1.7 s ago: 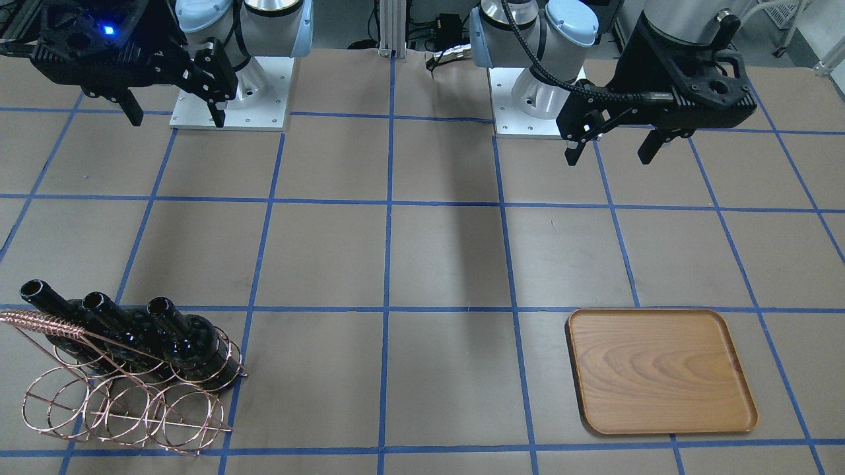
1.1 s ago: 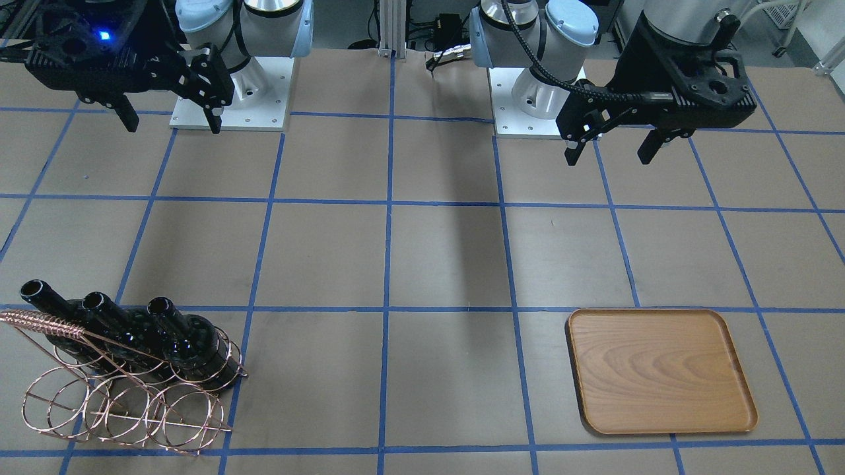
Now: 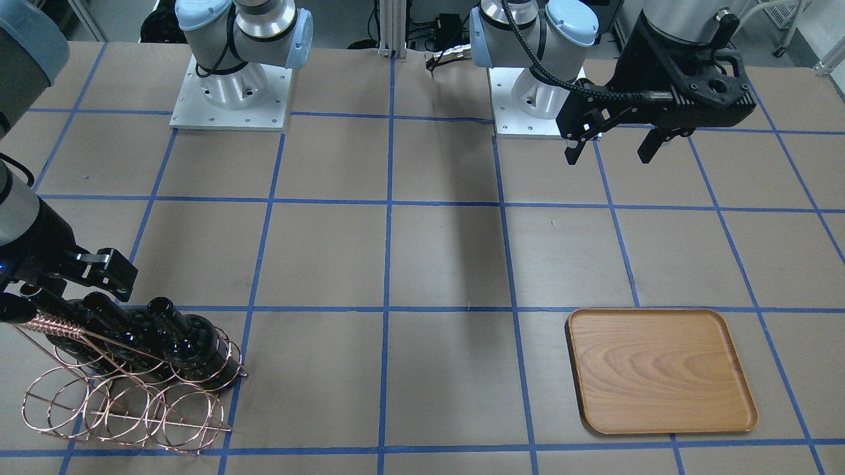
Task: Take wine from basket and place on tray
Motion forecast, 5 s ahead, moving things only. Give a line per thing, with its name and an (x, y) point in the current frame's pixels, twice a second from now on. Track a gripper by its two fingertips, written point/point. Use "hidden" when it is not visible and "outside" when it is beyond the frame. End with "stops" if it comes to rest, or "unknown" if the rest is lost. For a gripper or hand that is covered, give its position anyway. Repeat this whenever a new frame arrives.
dark wine bottle: (132, 335) (132, 335) (132, 335) (131, 334) (124, 327) (101, 271) (187, 231) (270, 231) (346, 247) (411, 261) (411, 265)
robot's right gripper: (129, 295)/(67, 290) (135, 308)/(81, 305) (131, 312)/(97, 311) (127, 311)/(103, 311) (108, 301)/(83, 301) (74, 222)/(45, 222) (162, 164)/(134, 164) (314, 180)/(290, 179) (402, 206)/(380, 204) (423, 220)/(403, 217) (424, 223)/(404, 221)

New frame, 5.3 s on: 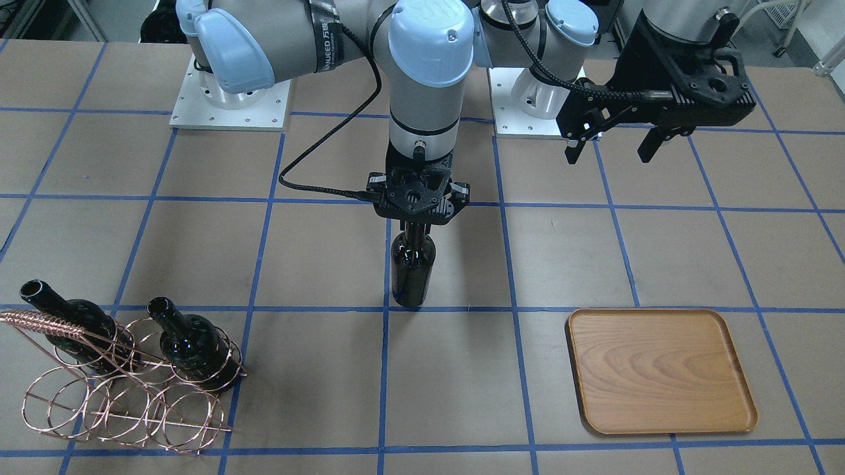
dark wine bottle: (412, 268) (412, 268) (412, 268) (412, 268) (412, 268) (412, 268) (483, 284) (566, 302) (648, 321) (667, 333) (685, 346)
robot's left gripper: (639, 159)/(572, 160) (639, 158)/(573, 160) (619, 175)/(555, 177) (524, 212)/(461, 215) (449, 232)/(390, 235) (434, 236)/(389, 238) (435, 237)/(414, 238) (547, 257)/(524, 259) (683, 285)/(661, 287) (738, 301)/(716, 301) (736, 316)/(714, 314)
robot's right gripper: (426, 227)/(405, 224) (437, 228)/(393, 224) (386, 206)/(319, 204) (241, 170)/(164, 173) (200, 137)/(120, 142) (222, 142)/(145, 145) (238, 142)/(163, 145) stops

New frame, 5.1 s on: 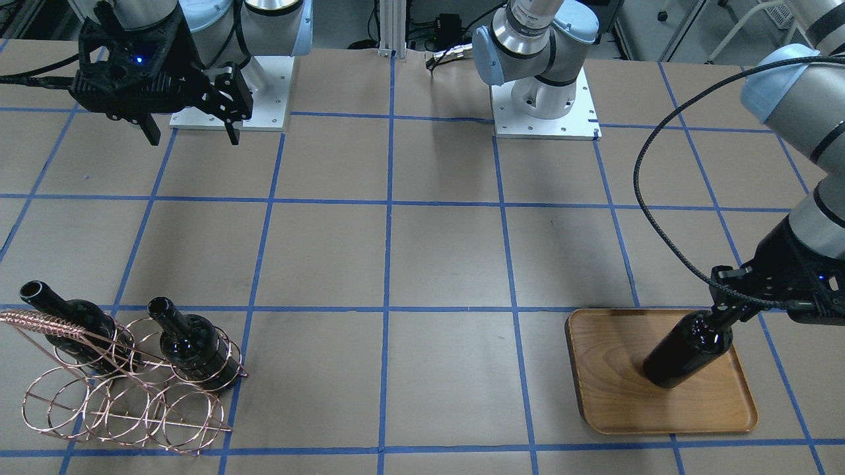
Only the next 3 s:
robot's left gripper: (736, 316)/(715, 315) (751, 305)/(701, 302) (749, 224)/(685, 220) (644, 157)/(580, 162) (589, 166)/(523, 167) (599, 177)/(529, 177) (599, 177)/(530, 177)

